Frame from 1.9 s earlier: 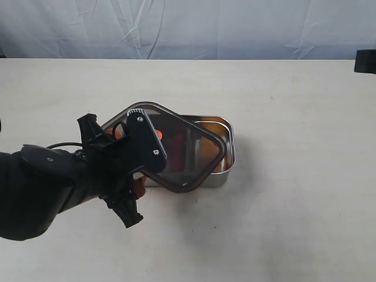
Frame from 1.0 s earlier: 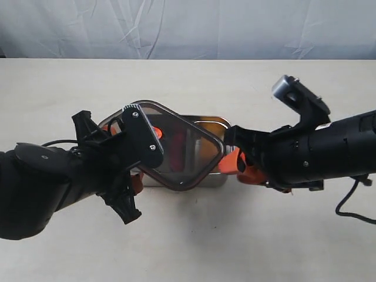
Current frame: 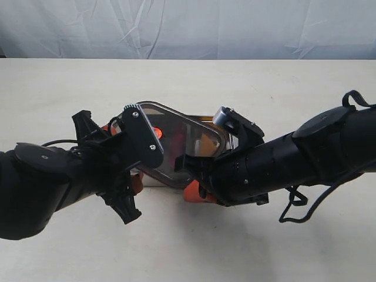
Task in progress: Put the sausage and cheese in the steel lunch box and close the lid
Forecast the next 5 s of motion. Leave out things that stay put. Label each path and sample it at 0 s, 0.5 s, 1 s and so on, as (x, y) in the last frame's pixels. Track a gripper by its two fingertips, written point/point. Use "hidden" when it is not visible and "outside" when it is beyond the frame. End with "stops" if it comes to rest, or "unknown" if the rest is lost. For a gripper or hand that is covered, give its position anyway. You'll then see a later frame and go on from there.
dark translucent lid with orange valve: (163, 144) (162, 141) (161, 138) (161, 138) (165, 139) (169, 139) (173, 144) (175, 147) (177, 149) (176, 147) (175, 145)
robot's left gripper: (122, 139)/(138, 171) (104, 120)/(122, 149) (80, 96)/(81, 96) (60, 83)/(60, 84) (97, 110)/(97, 110) (110, 129)/(110, 129) (117, 143)/(117, 143) (112, 154)/(112, 155) (108, 148)/(108, 148) stops
robot's right gripper: (185, 197)/(185, 197) (194, 184)/(194, 184) (205, 151)/(205, 151) (210, 142)/(210, 142) (209, 141)/(209, 141) (210, 139)/(211, 140) (212, 138)/(212, 138) (223, 172)/(223, 172) (237, 199)/(237, 199) (232, 189)/(232, 189) (232, 180)/(232, 180)

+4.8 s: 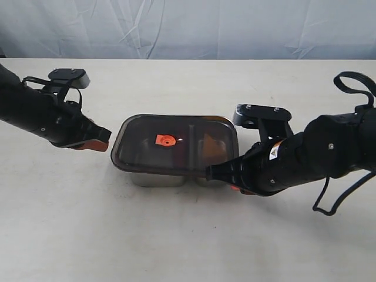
robot's left gripper: (107, 145)/(107, 145) (107, 148)/(107, 148) (107, 154)/(107, 154) (101, 162)/(102, 162) (117, 172)/(117, 172) (114, 170)/(114, 170) (105, 171)/(105, 171) (102, 170)/(102, 170) (102, 171)/(102, 171) (107, 149)/(107, 149) (112, 148)/(112, 148)
robot's right gripper: (231, 184)/(231, 184) (253, 175)/(253, 175) (269, 161)/(269, 161) (282, 159)/(282, 159) (282, 159)/(282, 159) (282, 159)/(282, 159) (258, 170)/(258, 170) (238, 170)/(238, 170) (241, 171)/(241, 171) (271, 162)/(271, 162) (277, 148)/(277, 148)

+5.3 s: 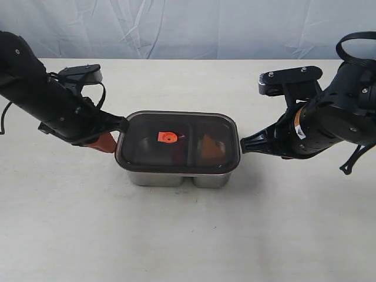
dark translucent lid with orange valve: (177, 142) (189, 142) stops
steel lunch box: (177, 152) (189, 151) stops
robot's left gripper: (114, 147)/(115, 147) (121, 147)/(121, 147) (126, 115)/(127, 115) (140, 132)/(140, 132) (147, 143)/(147, 143) (148, 143)/(148, 143) (148, 143)/(148, 143) (141, 113)/(141, 113) (25, 13)/(25, 14) outside/(0, 85) outside
robot's right gripper: (277, 148)/(277, 148) (281, 149)/(281, 149) (238, 115)/(238, 115) (218, 114)/(218, 114) (217, 132)/(217, 132) (228, 124)/(228, 124) (238, 155)/(238, 155) (244, 124)/(244, 124) (317, 116)/(317, 116) (323, 173)/(323, 173) outside

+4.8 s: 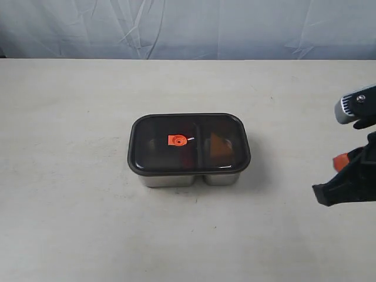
robot's left gripper: outside/(0, 84) outside outside outside outside outside outside outside outside outside outside
robot's right gripper: (339, 158)/(339, 158) outside outside outside outside stops

